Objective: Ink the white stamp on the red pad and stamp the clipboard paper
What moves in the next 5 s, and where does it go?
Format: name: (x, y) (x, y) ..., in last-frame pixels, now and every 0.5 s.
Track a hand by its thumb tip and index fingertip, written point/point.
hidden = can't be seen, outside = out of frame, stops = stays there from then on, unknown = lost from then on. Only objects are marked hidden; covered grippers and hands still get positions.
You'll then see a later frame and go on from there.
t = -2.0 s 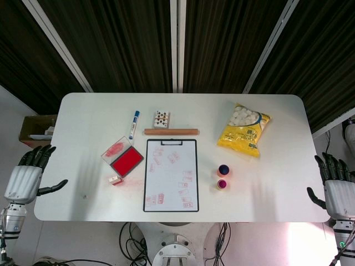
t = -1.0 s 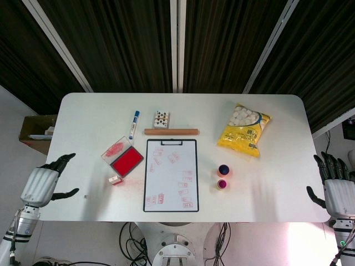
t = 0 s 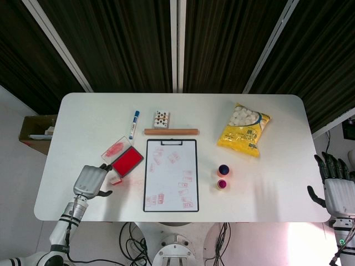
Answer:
white stamp with red base: (115, 180) (115, 180) (115, 180) (115, 180) (115, 180) (115, 179) (115, 178) (115, 177) (115, 176) (125, 168) (127, 161)
left robot hand: (112, 192)/(112, 167) (112, 189)/(117, 167) (112, 185)/(116, 167) (114, 184)/(118, 167) (115, 183)/(118, 168) (115, 182)/(117, 170) (117, 181)/(118, 171) (117, 181)/(117, 172) (118, 179)/(117, 170) (128, 171)/(127, 162) (131, 163)/(129, 155)

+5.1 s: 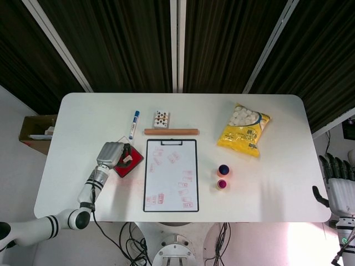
white stamp with red base: (128, 160) (128, 160) (127, 160) (139, 158) (158, 169) (159, 170) (158, 170) (159, 169) (150, 170) (125, 177) (122, 181)
left robot hand: (131, 161)/(129, 154) (131, 162)/(130, 155) (130, 162)/(129, 155) (142, 160)/(140, 152) (161, 171)/(160, 164) (162, 172)/(161, 165) (162, 172)/(161, 165) (162, 171)/(161, 164) (153, 171)/(151, 164) (129, 179)/(126, 172) (126, 182)/(124, 176)
human hand: outside outside outside (9, 155)/(13, 158) (34, 112)/(38, 115) (40, 111)/(46, 113) (39, 132)/(44, 132) (23, 145)/(27, 142) (8, 149)/(12, 143) outside outside

